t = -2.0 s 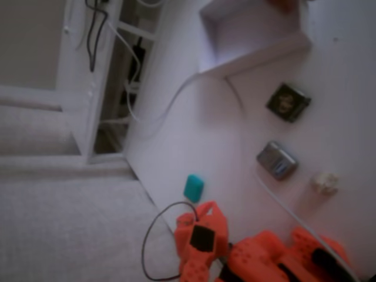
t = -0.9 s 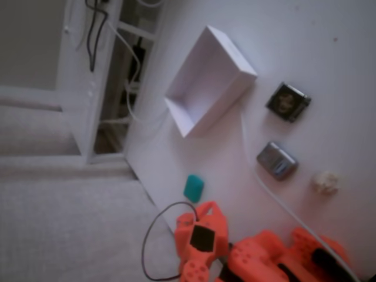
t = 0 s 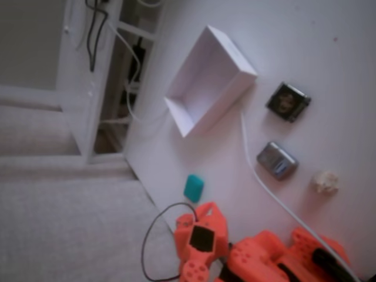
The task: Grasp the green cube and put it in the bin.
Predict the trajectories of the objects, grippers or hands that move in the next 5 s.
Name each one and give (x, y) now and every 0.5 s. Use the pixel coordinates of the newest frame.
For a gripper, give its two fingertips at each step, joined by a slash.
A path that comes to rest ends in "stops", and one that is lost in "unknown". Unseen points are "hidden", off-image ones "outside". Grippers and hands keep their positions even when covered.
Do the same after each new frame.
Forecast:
orange robot gripper: (209, 204)/(213, 203) (161, 214)/(166, 213) (102, 218)/(108, 217) (82, 228)/(86, 227) (110, 225)/(114, 224) (75, 231)/(80, 231) (65, 219)/(70, 220) (65, 202)/(71, 203) (54, 200)/(60, 200) (76, 182)/(113, 200) (111, 177)/(148, 200)

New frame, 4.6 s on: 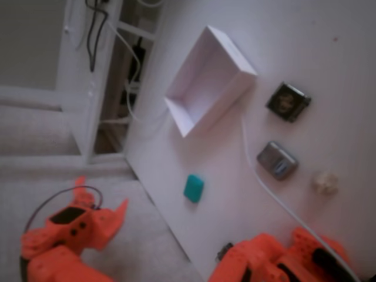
green cube: (194, 189) (194, 189) (194, 189) (194, 189) (193, 187) (192, 185) (192, 185) (191, 182) (188, 180) (166, 170) (147, 132)
orange robot gripper: (82, 177)/(127, 200) (118, 177)/(153, 201) (154, 177)/(179, 201) (183, 174)/(200, 199) (184, 175)/(199, 195) (184, 179)/(198, 196) (183, 179)/(198, 196) (184, 177)/(197, 192) (182, 175)/(195, 190) (158, 165)/(173, 179) (137, 123)/(154, 142)

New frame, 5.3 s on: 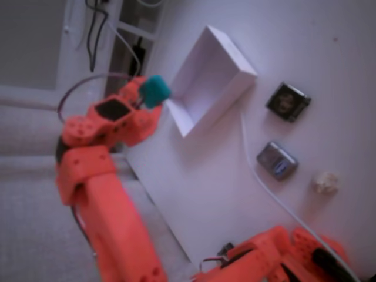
green cube: (154, 92) (187, 90) (219, 88) stops
orange robot gripper: (143, 79)/(162, 105) (103, 96)/(138, 123) (62, 114)/(115, 142) (114, 161)/(163, 183) (147, 175)/(195, 193) (182, 184)/(208, 195) (203, 196)/(210, 195) stops

